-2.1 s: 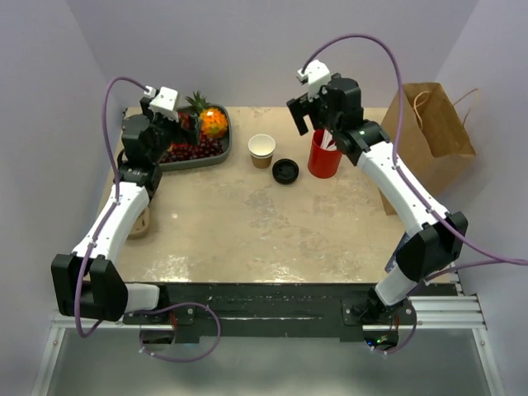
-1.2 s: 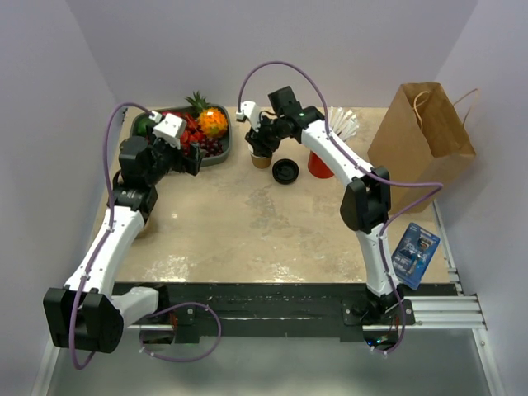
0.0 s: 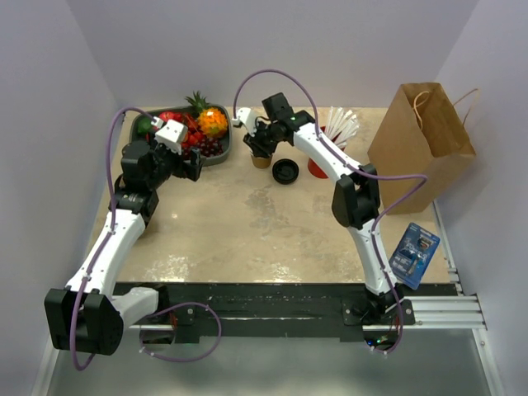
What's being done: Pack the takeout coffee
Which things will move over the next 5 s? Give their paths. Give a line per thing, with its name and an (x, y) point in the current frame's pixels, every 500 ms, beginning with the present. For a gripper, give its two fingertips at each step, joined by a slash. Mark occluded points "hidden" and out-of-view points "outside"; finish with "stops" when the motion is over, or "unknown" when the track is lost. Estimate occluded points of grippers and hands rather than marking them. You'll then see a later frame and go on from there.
robot's left gripper: (179, 145)/(205, 157) (179, 145)/(205, 157) (179, 145)/(205, 157) (182, 153)/(207, 164) (205, 164)/(224, 164) (215, 165)/(231, 163) (215, 165)/(232, 163) (214, 165)/(231, 164) (214, 164)/(231, 163) (216, 162)/(232, 159) (225, 163)/(240, 159)
robot's right gripper: (255, 156)/(257, 149) (255, 155)/(257, 151) (256, 154)/(256, 152) (253, 151)/(253, 151) (253, 151)/(254, 150) (252, 154)/(254, 149) (249, 159)/(252, 150) (249, 160)/(251, 155) stops

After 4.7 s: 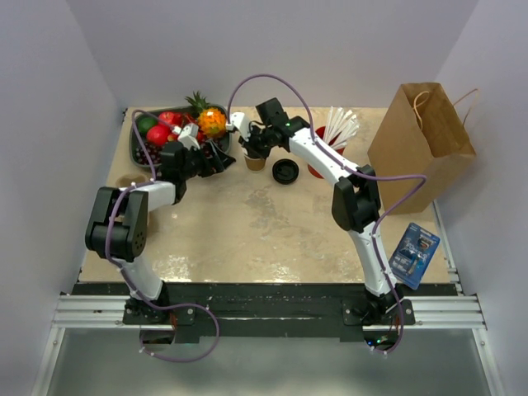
brown paper cup: (255, 153) (253, 155) (253, 155) (253, 156) (252, 157) (252, 157) (257, 166) (257, 172) (256, 173) (259, 173) (261, 174)
brown paper cup: (255, 156) (253, 158) (253, 158) (253, 159) (252, 160) (252, 161) (257, 170) (256, 176) (256, 176) (258, 176) (260, 177)
robot's left gripper: (219, 163)/(235, 159) (226, 162)/(241, 157) (227, 162)/(241, 156) (228, 165)/(243, 159) (227, 167)/(242, 160) (228, 163)/(241, 155) (229, 166)/(243, 157) (229, 168)/(244, 160) (226, 167)/(242, 163) (233, 172)/(250, 175) (244, 180)/(260, 184)
robot's right gripper: (249, 156)/(250, 155) (247, 156)/(248, 156) (246, 157)/(246, 156) (245, 155)/(246, 155) (245, 154)/(245, 153) (245, 155)/(246, 155) (245, 155)/(246, 155) (244, 153)/(244, 152) (255, 144)/(261, 133) (260, 157)/(264, 151) (259, 159)/(262, 155)

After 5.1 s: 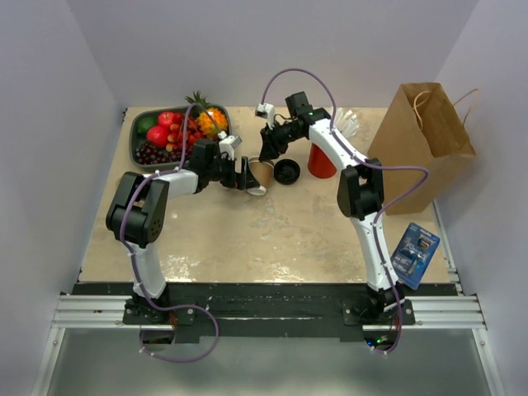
brown paper cup: (261, 174) (259, 173) (258, 173) (255, 176) (254, 177) (253, 178) (251, 175) (245, 167) (255, 148) (259, 161) (268, 194)
brown paper cup: (260, 177) (258, 177) (256, 177) (253, 179) (251, 180) (250, 180) (248, 178) (242, 170) (233, 184) (227, 181) (226, 172)
robot's left gripper: (244, 180)/(259, 184) (243, 183)/(256, 188) (242, 182)/(253, 188) (238, 182)/(247, 192) (237, 182)/(247, 192) (235, 182)/(245, 193) (234, 181)/(243, 192) (230, 170)/(240, 183) (217, 188)/(226, 202) (211, 184)/(224, 193) (212, 177)/(226, 183)
robot's right gripper: (259, 160)/(262, 156) (258, 161)/(259, 159) (258, 163)/(259, 162) (258, 168)/(259, 167) (254, 167)/(256, 167) (257, 167)/(258, 167) (257, 164)/(257, 164) (255, 154)/(255, 154) (266, 138)/(266, 138) (262, 162)/(262, 161) (274, 203)/(274, 202)

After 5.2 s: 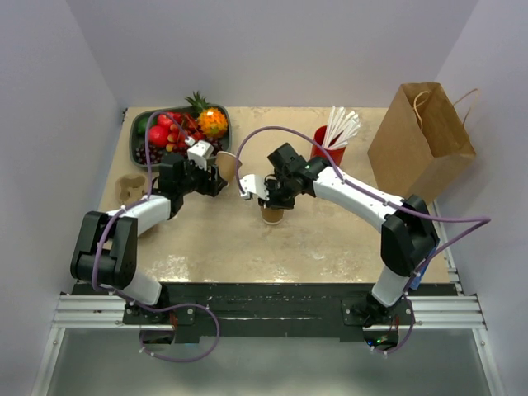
brown paper cup: (226, 168) (227, 168) (226, 175) (228, 177) (229, 176) (229, 163) (231, 144) (236, 144) (242, 152) (245, 157) (245, 158)
robot's left gripper: (212, 175)/(226, 182) (214, 174)/(228, 182) (213, 175)/(224, 190) (214, 177)/(225, 193) (214, 176)/(225, 192) (211, 173)/(224, 188) (200, 181)/(219, 200) (199, 185)/(219, 203) (201, 188)/(221, 205) stops
robot's right gripper: (274, 208)/(273, 205) (270, 195)/(269, 185) (255, 166)/(257, 156) (246, 169)/(247, 160) (240, 172)/(240, 170) (237, 166)/(237, 165) (244, 137)/(244, 137) (242, 149)/(242, 148) (252, 159)/(252, 159) (252, 164)/(252, 162) (250, 166)/(250, 157)

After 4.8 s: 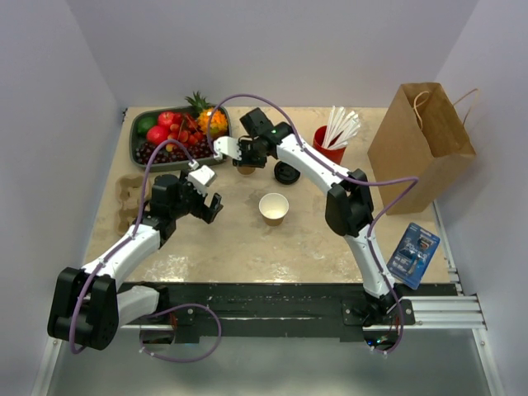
black plastic lid: (287, 172) (287, 172) (287, 172) (287, 172) (287, 172) (287, 172) (286, 168) (283, 162) (272, 159) (271, 165) (272, 169)
robot's left gripper: (202, 189)/(222, 205) (204, 189)/(223, 206) (207, 185)/(226, 202) (208, 184)/(227, 201) (208, 185)/(227, 201) (208, 185)/(227, 201) (208, 184)/(227, 200) (220, 178)/(233, 201) (244, 159)/(247, 188) (264, 165)/(261, 188) (267, 168)/(264, 180)
robot's right gripper: (251, 165)/(250, 159) (253, 159)/(254, 143) (279, 158)/(283, 149) (278, 179)/(282, 171) (279, 182)/(283, 174) (280, 181)/(282, 176) (281, 179)/(281, 178) (278, 163)/(278, 163) (270, 170)/(270, 169) (269, 176)/(269, 175) (270, 179)/(270, 178)

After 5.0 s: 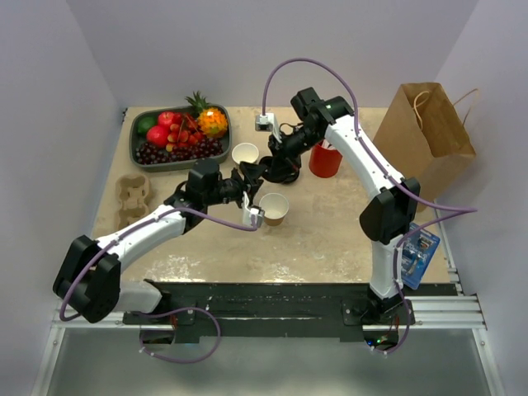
black plastic lid: (272, 169) (273, 171) (275, 169) (268, 195) (269, 202) (270, 201) (270, 200) (270, 199) (271, 202) (272, 206) (272, 208)
robot's left gripper: (267, 168)/(264, 180) (268, 171)/(267, 177) (264, 165)/(267, 172) (258, 196)/(260, 198) (261, 201)/(262, 201) (262, 200)/(264, 200) (262, 200)/(263, 200) (263, 196)/(265, 196) (263, 203)/(264, 202) stops
robot's right gripper: (270, 179)/(270, 178) (271, 179)/(272, 173) (297, 146)/(307, 133) (292, 170)/(304, 160) (287, 184)/(301, 173) (281, 195)/(295, 187) (277, 201)/(291, 194) (276, 202)/(290, 195) (276, 204)/(289, 197) stops

